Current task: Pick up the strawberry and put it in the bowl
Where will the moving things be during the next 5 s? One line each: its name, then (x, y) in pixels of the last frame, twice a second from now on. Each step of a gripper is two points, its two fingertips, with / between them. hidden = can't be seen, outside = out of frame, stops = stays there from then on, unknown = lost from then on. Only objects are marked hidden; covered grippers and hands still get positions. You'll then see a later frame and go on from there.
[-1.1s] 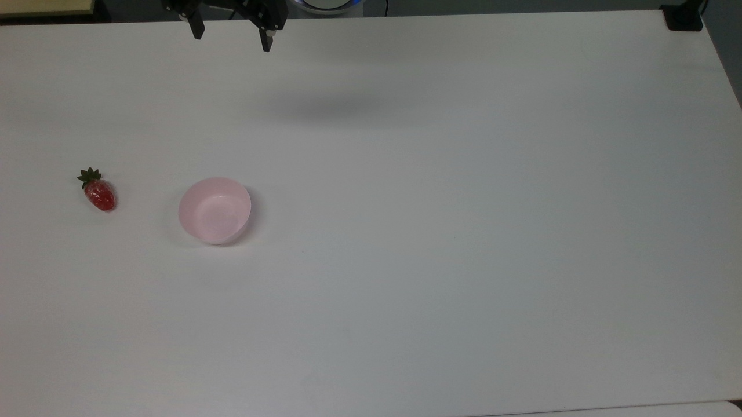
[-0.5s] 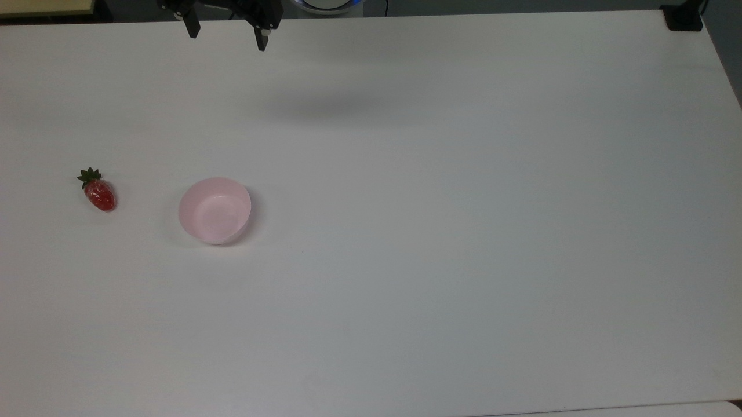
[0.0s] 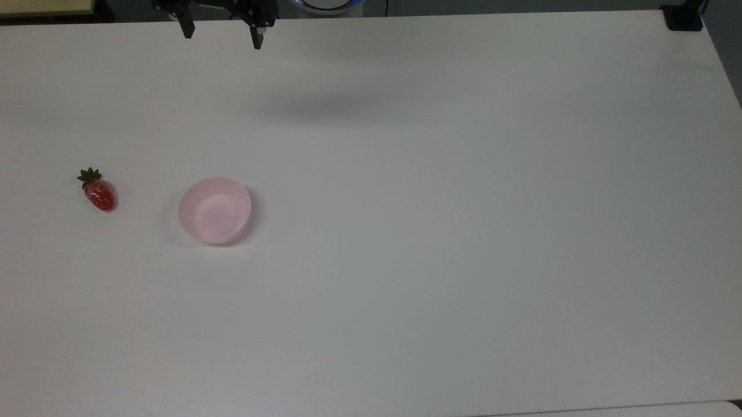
red strawberry: (99, 191) (99, 191) (99, 191) (99, 191) (99, 191) (97, 191) (95, 190) (127, 189) (190, 198) (219, 215) (223, 215)
gripper: (191, 36)/(254, 46) (106, 56)/(170, 59) (78, 144)/(136, 144) (85, 185)/(140, 182) (84, 199)/(131, 196) (88, 202)/(115, 200) (84, 203)/(107, 202) (118, 198)/(141, 195) (185, 208)/(207, 206) (195, 212)/(233, 210) (182, 206)/(237, 205)

